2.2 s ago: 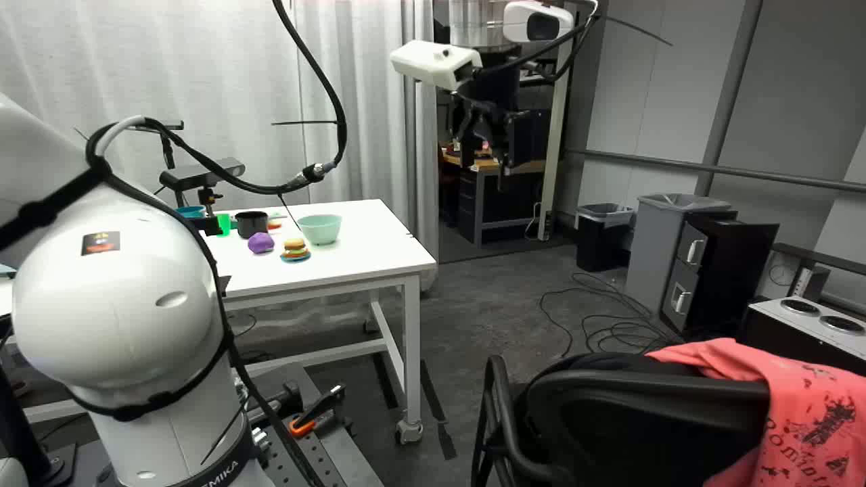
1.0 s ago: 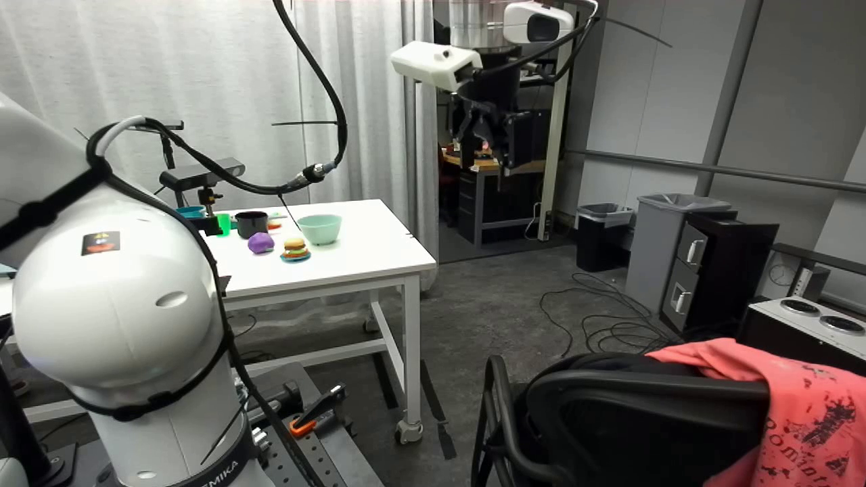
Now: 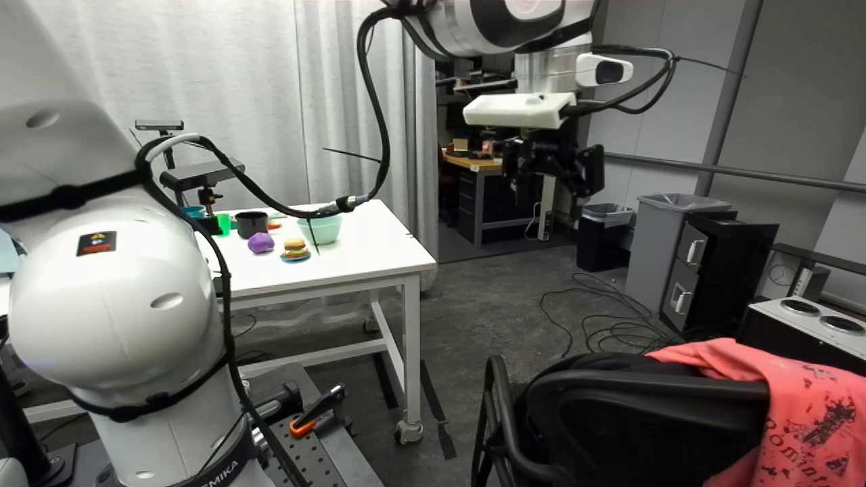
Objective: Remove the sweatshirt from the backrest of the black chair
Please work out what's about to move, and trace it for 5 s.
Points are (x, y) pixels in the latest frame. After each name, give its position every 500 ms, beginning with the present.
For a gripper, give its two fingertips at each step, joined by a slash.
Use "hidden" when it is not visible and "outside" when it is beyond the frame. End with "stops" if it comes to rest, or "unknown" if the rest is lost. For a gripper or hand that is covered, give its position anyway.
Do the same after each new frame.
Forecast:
coral printed sweatshirt: (792, 406) (792, 406) (792, 406) (792, 406) (792, 406) (792, 406) (790, 405) (786, 403) (753, 360) (645, 293) (566, 254)
gripper: (577, 219)/(527, 207) (658, 230)/(596, 225) (735, 253)/(659, 252) (800, 298)/(707, 296) (814, 337)/(717, 337) (828, 359)/(732, 365) (827, 376)/(759, 383) (787, 363)/(777, 364) (728, 265)/(722, 267) (634, 178)/(629, 180) (590, 136)/(586, 138)

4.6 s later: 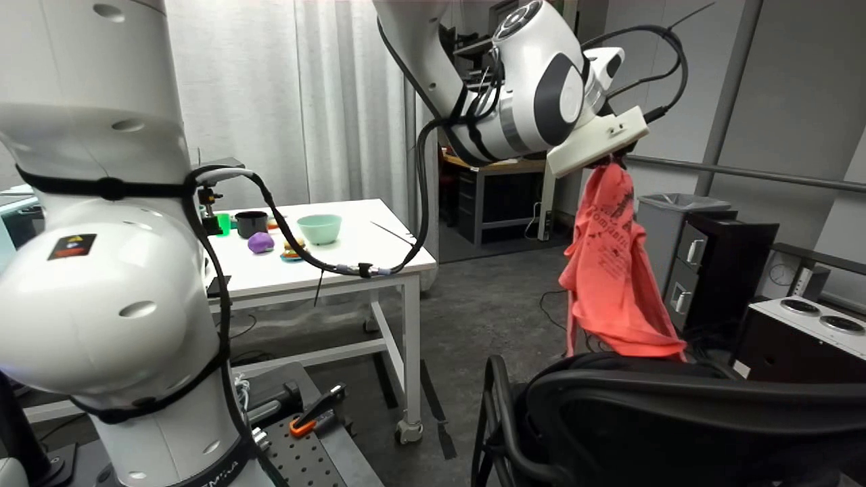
coral printed sweatshirt: (614, 277) (560, 252) (594, 273) (623, 294) (630, 306) (633, 311) hidden hidden hidden hidden hidden
gripper: (620, 166)/(616, 168) (589, 134)/(585, 136) (616, 148)/(611, 150) (660, 171)/(655, 173) (698, 180)/(665, 189) (738, 200)/(674, 216) (691, 256)/(633, 258) (698, 255)/(637, 247) (710, 227)/(645, 220) stops

